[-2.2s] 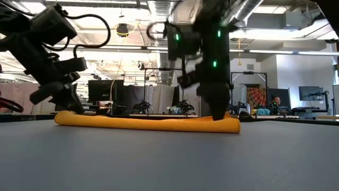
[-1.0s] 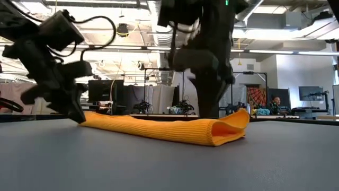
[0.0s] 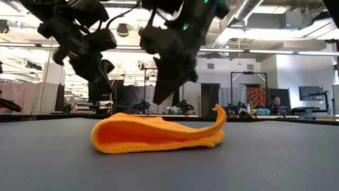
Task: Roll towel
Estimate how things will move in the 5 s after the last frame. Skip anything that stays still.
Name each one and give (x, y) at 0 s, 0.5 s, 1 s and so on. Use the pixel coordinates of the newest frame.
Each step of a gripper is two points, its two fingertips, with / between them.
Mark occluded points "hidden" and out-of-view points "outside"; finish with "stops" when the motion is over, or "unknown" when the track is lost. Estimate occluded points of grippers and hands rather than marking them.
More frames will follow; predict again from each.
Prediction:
orange towel: (156, 134) (156, 134) (96, 128) (85, 127) (85, 127) (74, 125) (74, 125) (77, 125) (87, 124) (97, 123) (105, 123)
left gripper: (108, 94)/(111, 92) (120, 119)/(125, 118) (87, 122)/(93, 120) (89, 83)/(93, 82) (73, 124)/(81, 122) (43, 119)/(52, 118) (45, 91)/(51, 89) (44, 112)/(49, 110) (58, 106)/(63, 105) (58, 103)/(63, 101) (41, 113)/(48, 112)
right gripper: (154, 103)/(158, 105) (151, 118)/(155, 117) (159, 119)/(163, 118) (155, 106)/(158, 105) (163, 120)/(166, 119) (160, 121)/(164, 120) (162, 109)/(165, 108) (166, 117)/(169, 116) (170, 106)/(173, 105) (174, 103)/(178, 102) (179, 116)/(183, 115)

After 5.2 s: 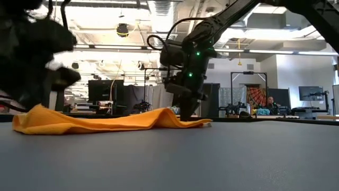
orange towel: (109, 123) (109, 123) (109, 123) (109, 123) (111, 123) (112, 123) (126, 121) (123, 121) stops
left gripper: (34, 117)/(41, 116) (55, 75)/(59, 73) (42, 106)/(48, 104) (32, 120)/(41, 118) (41, 119)/(49, 117) (49, 117)/(57, 116) (78, 119)/(83, 118) (77, 102)/(81, 101) (70, 110)/(76, 109) (70, 129)/(83, 118) (69, 126)/(77, 118)
right gripper: (181, 121)/(185, 120) (176, 111)/(179, 110) (176, 114)/(180, 113) (179, 121)/(183, 120) (180, 122)/(184, 120) (181, 122)/(185, 121) (181, 123)/(185, 122) (176, 120)/(180, 119) (178, 119)/(181, 118) (179, 120)/(182, 119) (181, 120)/(185, 119)

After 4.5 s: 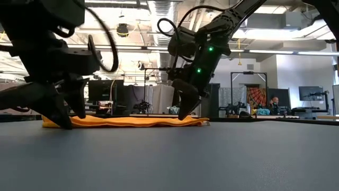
orange towel: (123, 121) (122, 121) (119, 121) (118, 121) (118, 121) (118, 121) (118, 121) (119, 121) (117, 121) (114, 121) (113, 121)
left gripper: (70, 129)/(83, 118) (69, 126)/(77, 118) (60, 120)/(64, 117) (41, 110)/(49, 107) (33, 108)/(44, 103) (42, 116)/(55, 108) (51, 124)/(65, 114) (52, 122)/(58, 114) (44, 124)/(49, 118) (20, 123)/(35, 117) (6, 123)/(18, 118)
right gripper: (179, 120)/(182, 119) (181, 120)/(185, 119) (186, 119)/(190, 117) stops

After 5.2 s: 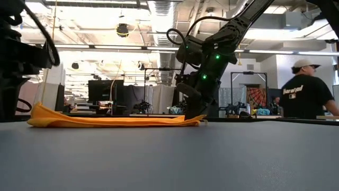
orange towel: (113, 121) (113, 121) (115, 121) (119, 121) (120, 121) (116, 121) (120, 121) (124, 121) (135, 121) (143, 120) (144, 120)
left gripper: (4, 125)/(11, 121) (6, 122)/(21, 116) (22, 125)/(32, 121) (42, 121)/(48, 118) (55, 103)/(60, 100) (54, 96)/(58, 94) (60, 108)/(65, 107) (67, 118)/(72, 117) (75, 111)/(79, 109) (89, 104)/(93, 102) (90, 112)/(94, 111)
right gripper: (185, 120)/(190, 118) (185, 120)/(190, 118) (185, 120)/(190, 118) (185, 120)/(190, 118) (185, 120)/(190, 118) (179, 119)/(183, 117) (162, 116)/(166, 115) (149, 116)/(153, 115) (158, 122)/(162, 121) (134, 108)/(138, 107) (110, 112)/(114, 111)

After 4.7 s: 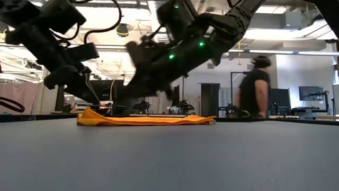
left gripper: (96, 105)/(100, 103) (86, 117)/(91, 116) stops
right gripper: (115, 100)/(119, 98) (107, 120)/(111, 119) (103, 125)/(107, 120) (98, 118)/(102, 114) (102, 114)/(105, 111) (112, 118)/(114, 114) (105, 125)/(109, 119) (91, 123)/(96, 118) (97, 123)/(101, 117) (98, 123)/(102, 117) (91, 116)/(95, 113)

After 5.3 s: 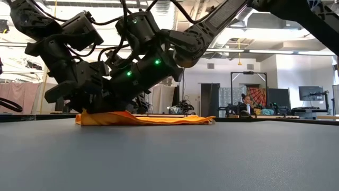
orange towel: (142, 119) (138, 120) (118, 121) (103, 119) (111, 121) (111, 123) (107, 124) (102, 126) stops
left gripper: (83, 114)/(88, 113) (79, 119)/(84, 117) (56, 119)/(63, 118) (68, 89)/(75, 88) (68, 113)/(76, 111) (63, 108)/(70, 106) (55, 86)/(61, 84) (47, 63)/(52, 61) (12, 58)/(18, 57) (18, 71)/(24, 70) (58, 78)/(63, 75)
right gripper: (87, 113)/(92, 111) (106, 103)/(110, 101) (150, 121)/(155, 120) (155, 122)/(160, 122) (133, 99)/(137, 99) (127, 80)/(131, 82) (131, 64)/(136, 68) (136, 49)/(141, 55) (150, 37)/(155, 43) (159, 63)/(160, 60) (166, 128)/(158, 108)

